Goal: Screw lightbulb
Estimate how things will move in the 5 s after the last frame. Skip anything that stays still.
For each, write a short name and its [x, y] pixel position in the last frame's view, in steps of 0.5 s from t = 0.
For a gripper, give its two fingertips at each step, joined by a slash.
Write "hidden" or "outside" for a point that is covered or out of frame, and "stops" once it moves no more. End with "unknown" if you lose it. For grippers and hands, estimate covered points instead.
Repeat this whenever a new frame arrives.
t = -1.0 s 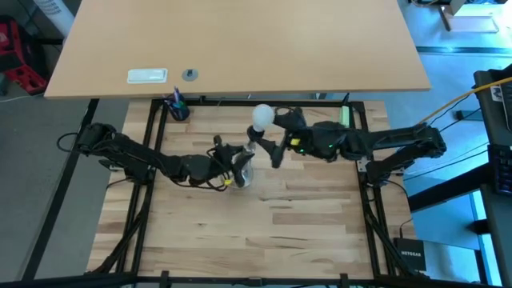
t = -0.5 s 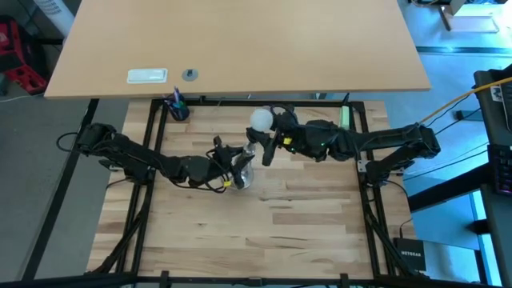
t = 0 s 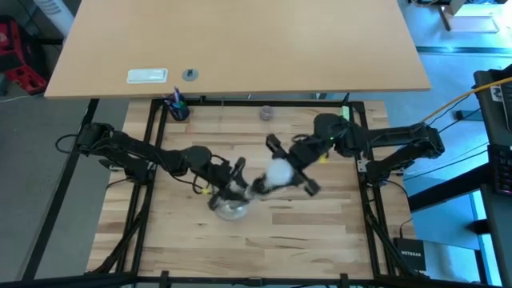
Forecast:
white light bulb: [278, 174] [278, 148] [277, 147] hidden hidden [290, 180] [291, 177] [293, 175] [292, 180] [291, 185] [292, 192]
silver lamp base with black socket: [238, 202] [246, 182] [245, 172] [241, 172] [229, 173] [222, 174] stops
robot's left gripper: [254, 195]/[250, 202] [257, 178]/[256, 185] [252, 163]/[253, 170] [249, 164]/[250, 176] [226, 163]/[227, 177] [204, 168]/[206, 180] [195, 170]/[197, 182] [191, 149]/[193, 161] [191, 156]/[188, 172] [197, 163]/[194, 178] [198, 160]/[196, 173]
robot's right gripper: [268, 188]/[261, 178] [266, 167]/[263, 157] [273, 157]/[274, 149] [289, 174]/[291, 167] [293, 185]/[294, 178] [293, 188]/[294, 181] [301, 188]/[304, 170] [301, 173]/[305, 152] [313, 180]/[311, 158] [316, 179]/[315, 158] [316, 183]/[313, 163]

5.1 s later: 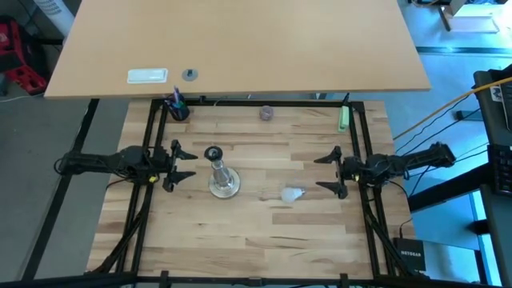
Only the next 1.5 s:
white light bulb: [292, 194] [291, 192] [291, 188] [291, 182]
robot's right gripper: [316, 182]/[314, 162] [322, 194]/[316, 173] stops

